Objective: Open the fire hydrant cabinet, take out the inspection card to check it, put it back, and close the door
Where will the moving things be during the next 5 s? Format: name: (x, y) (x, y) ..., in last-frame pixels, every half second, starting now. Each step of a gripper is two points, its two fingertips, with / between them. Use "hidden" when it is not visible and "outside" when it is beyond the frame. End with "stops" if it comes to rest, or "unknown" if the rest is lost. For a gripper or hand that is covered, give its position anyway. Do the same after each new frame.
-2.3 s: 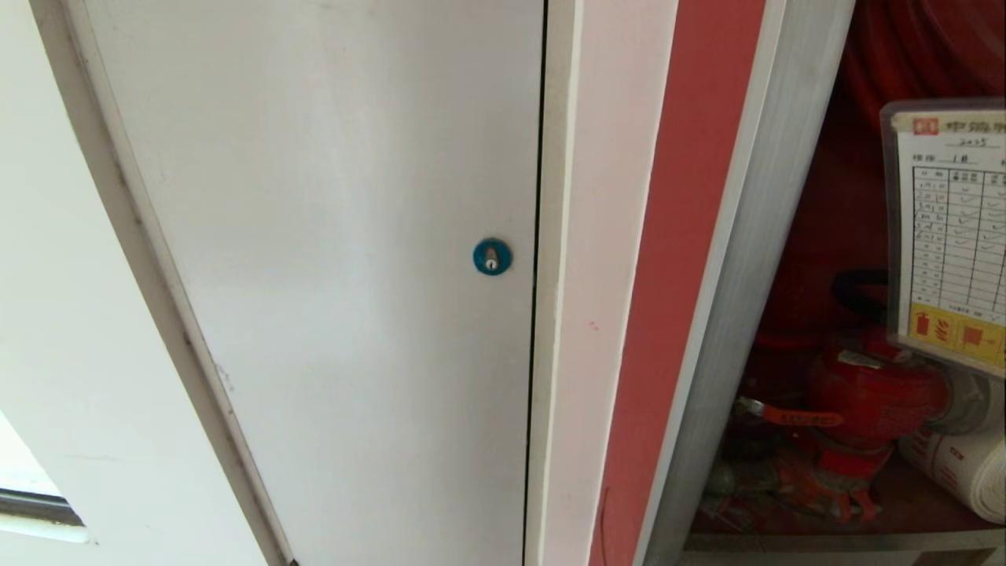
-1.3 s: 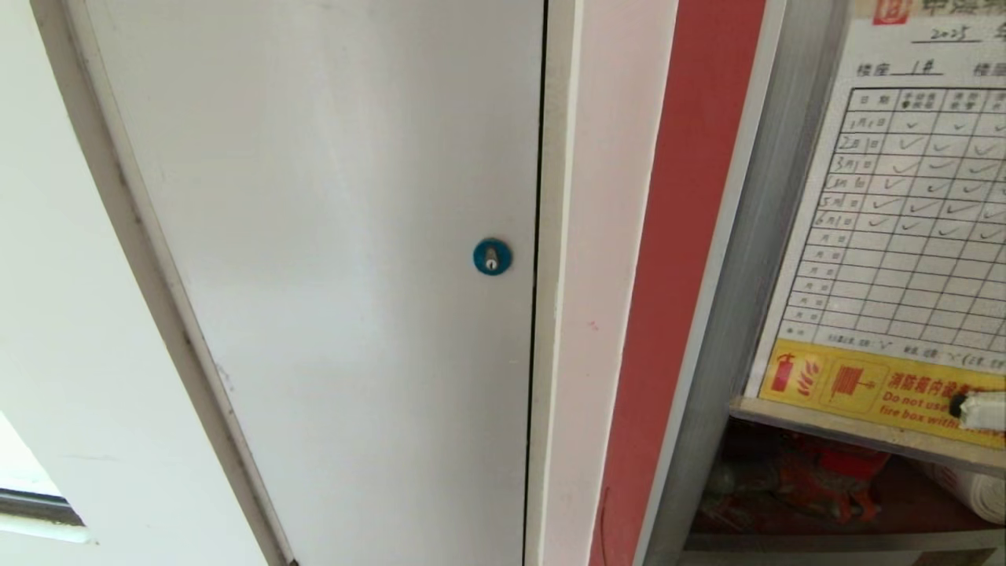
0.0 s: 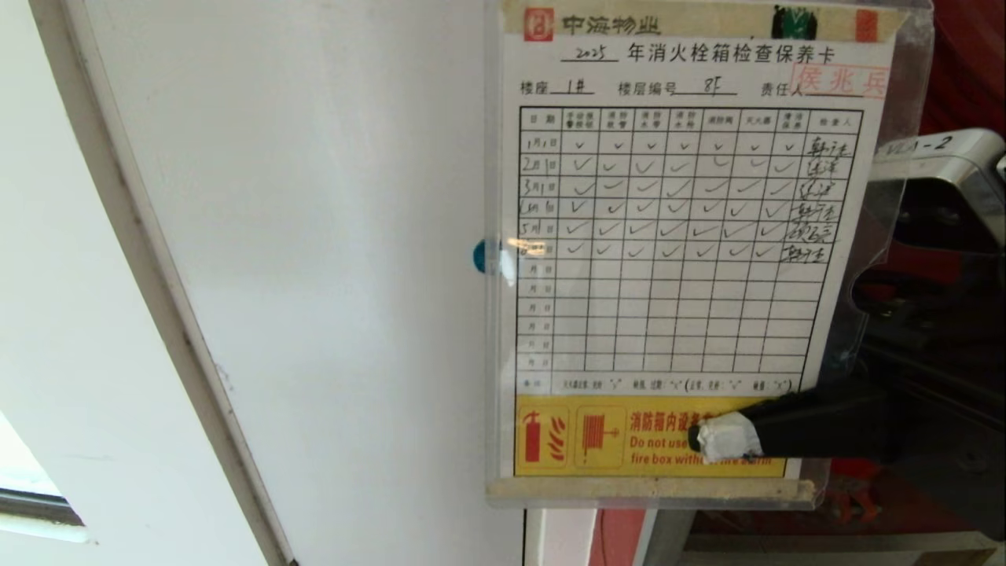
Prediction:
inspection card in plastic sleeve: (687, 247) (633, 304) (592, 350) (582, 364) (569, 336) (569, 319) (565, 320) (573, 316) (585, 309) (597, 302) (662, 271)
robot's right gripper: (732, 421)/(729, 418) (712, 504)/(707, 500) (697, 549)/(693, 544) outside outside outside outside outside (654, 564)/(651, 558) (652, 527)/(650, 521) (658, 470)/(656, 466)

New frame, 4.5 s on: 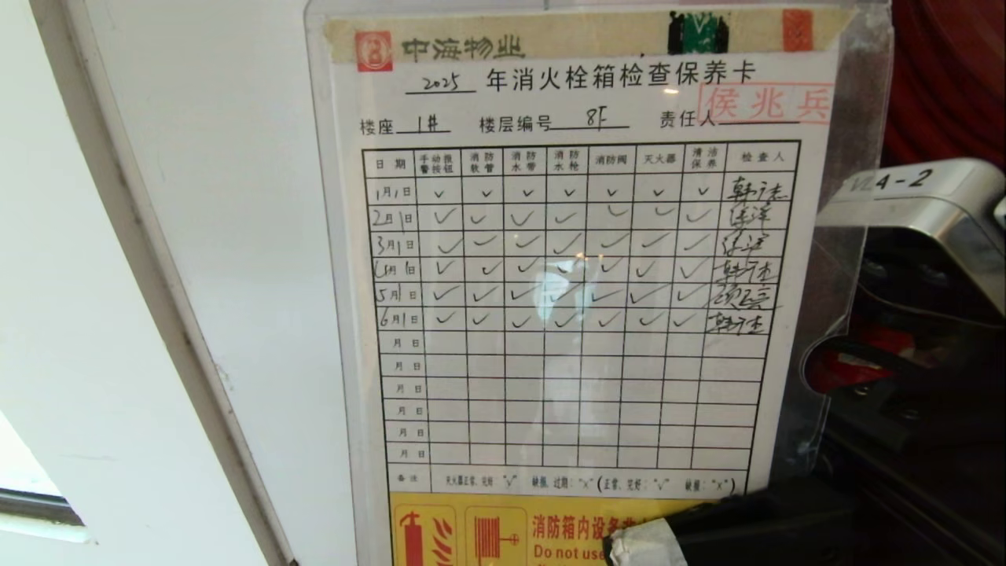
inspection card in plastic sleeve: (597, 302) (667, 269) (802, 213) (905, 202) (959, 200) hidden hidden hidden hidden (927, 278) (901, 266)
robot's right gripper: (653, 527)/(651, 521) (661, 464)/(659, 460) (805, 362)/(803, 360) (939, 309)/(938, 308) outside outside outside outside outside outside (1002, 263)/(1003, 260)

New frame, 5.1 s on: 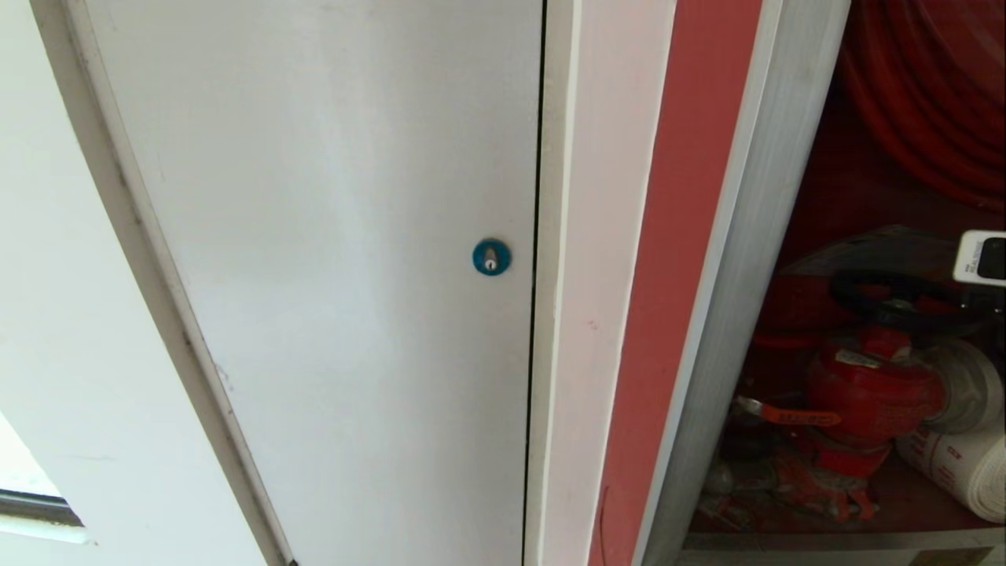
inspection card in plastic sleeve: (890, 261) (896, 282) (921, 283) (927, 282) (926, 291) (916, 289) (910, 287) (912, 290) (917, 293) stops
robot's right gripper: (1002, 263)/(1003, 261) outside outside outside outside outside (999, 300)/outside (1004, 322)/outside outside outside outside

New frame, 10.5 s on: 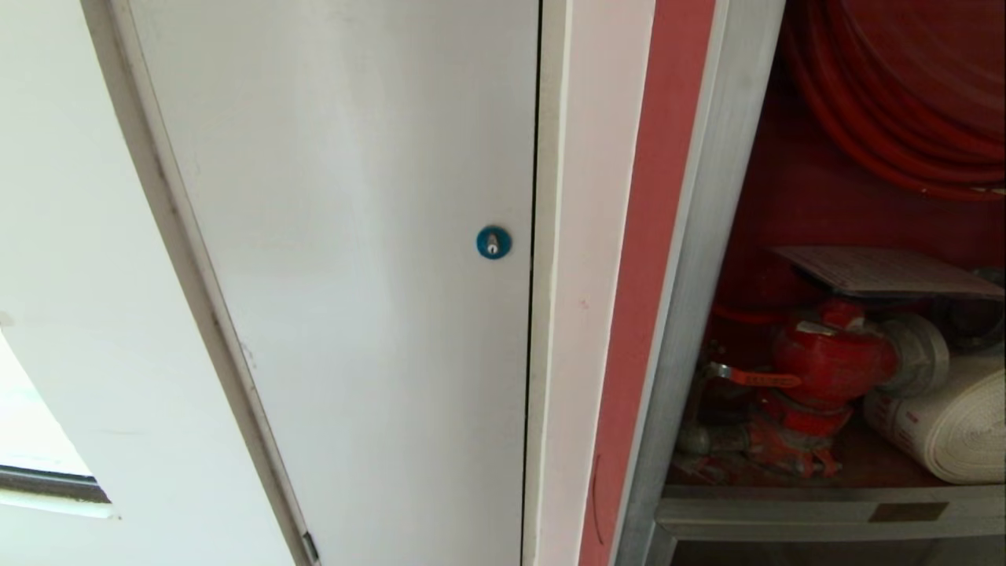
inspection card in plastic sleeve: (891, 272) (835, 245) (786, 225) (751, 212) (730, 204) stops
metal-framed glass cabinet door: hidden hidden (995, 374) (980, 327) (970, 295) stops

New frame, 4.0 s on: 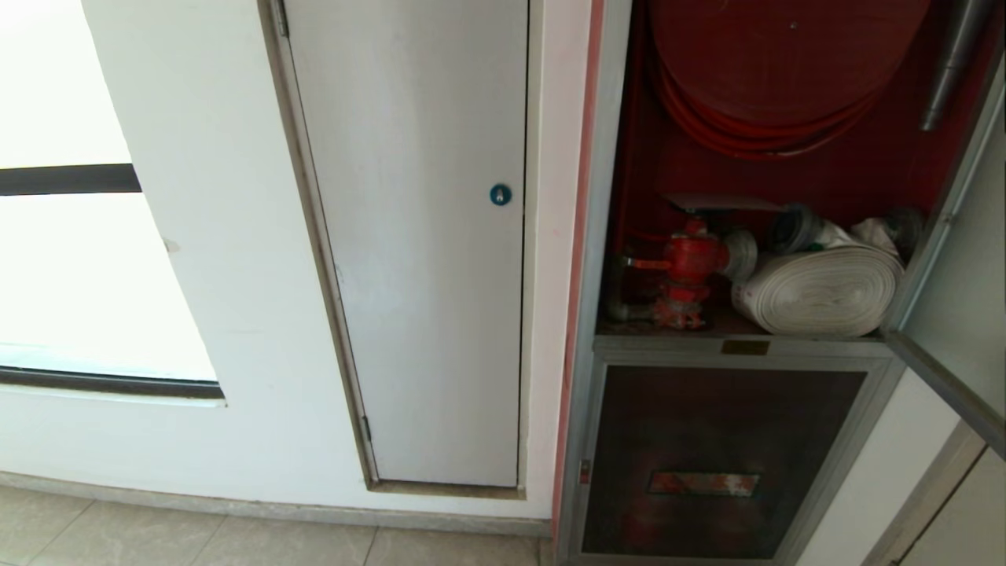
metal-framed glass cabinet door: (968, 289) (968, 289) (968, 289) (968, 289) (968, 289) (968, 290) (968, 297) (964, 308) (955, 310) (929, 277) (879, 197)
robot's right gripper: outside outside outside outside outside outside outside outside outside (999, 304)/(1000, 304) (843, 267)/(845, 267)

